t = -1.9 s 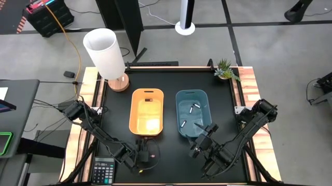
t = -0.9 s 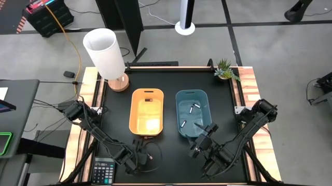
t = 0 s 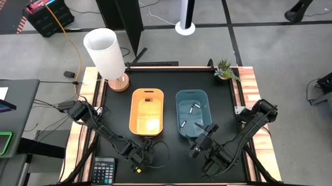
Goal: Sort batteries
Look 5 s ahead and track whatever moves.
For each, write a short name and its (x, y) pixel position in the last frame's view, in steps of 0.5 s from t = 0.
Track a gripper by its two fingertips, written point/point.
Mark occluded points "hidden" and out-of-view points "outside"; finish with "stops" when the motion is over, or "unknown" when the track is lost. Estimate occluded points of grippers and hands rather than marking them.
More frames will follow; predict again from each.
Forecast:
orange plastic bin: (146, 112) (146, 112) (146, 111) (146, 111) (146, 111) (145, 108) (145, 106) (143, 98) stops
black and copper battery: (149, 100) (149, 100) (149, 100) (149, 99) (149, 98) (148, 95) (147, 91) (150, 102) (155, 110) stops
black and copper battery: hidden hidden hidden hidden (148, 116) (148, 105) (148, 95) (153, 112) stops
left gripper: (145, 137)/(150, 140) (146, 138)/(151, 141) (144, 135)/(148, 136) (140, 117)/(143, 118) (142, 115)/(146, 119) (141, 122)/(145, 124) (140, 129)/(144, 129) (140, 129)/(144, 130) (140, 127)/(146, 128) (141, 125)/(148, 126) (142, 122)/(149, 124)

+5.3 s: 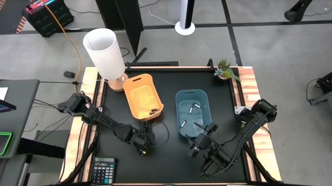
orange plastic bin: (143, 98) (143, 96) (143, 96) (143, 96) (143, 96) (143, 96) (143, 96) (143, 96) (143, 96) (155, 101) (157, 104)
black and copper battery: (155, 110) (155, 109) (155, 108) (155, 108) (155, 108) (155, 108) (155, 108) (155, 108) (155, 108) (162, 114) (164, 119)
black and copper battery: (153, 113) (153, 112) (153, 112) (153, 112) (153, 112) (153, 112) (153, 112) (153, 112) (153, 112) (159, 117) (162, 120)
black and copper battery: hidden hidden hidden hidden hidden hidden hidden hidden (147, 105) (155, 103) (158, 107)
left gripper: (143, 120)/(150, 123) (144, 118)/(152, 121) (145, 120)/(151, 122) (147, 122)/(150, 123) (149, 122)/(152, 123) (144, 104)/(147, 106) (146, 103)/(149, 105) (143, 105)/(146, 111) (140, 107)/(142, 113) (146, 110)/(147, 115) (149, 113)/(150, 118)

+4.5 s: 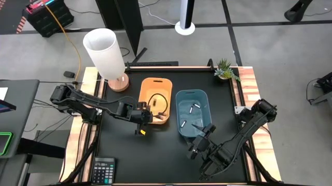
orange plastic bin: (155, 101) (157, 104) (159, 108) (161, 111) stops
black and copper battery: (162, 114) (164, 119) (166, 123) (168, 128) (167, 129) stops
black and copper battery: (159, 117) (162, 120) (165, 122) (168, 124) (167, 128) (165, 133) stops
black and copper battery: (155, 103) (158, 107) (162, 110) (165, 114) (168, 115) (171, 116) stops
left gripper: (146, 110)/(147, 115) (149, 113)/(150, 118) (151, 116)/(153, 121) (154, 119)/(156, 124) (154, 120)/(157, 125) (154, 120)/(157, 126) (151, 119)/(152, 127) (148, 119)/(146, 129) (135, 114)/(135, 117) stops
right gripper: (184, 135)/(191, 124) (183, 136)/(191, 124) (183, 136)/(191, 124) (183, 136)/(191, 124) (183, 136)/(191, 124) (183, 136)/(191, 124) (180, 134)/(187, 125) (176, 132)/(181, 127) (185, 124)/(186, 122) (201, 115)/(201, 114) (209, 112)/(209, 111)

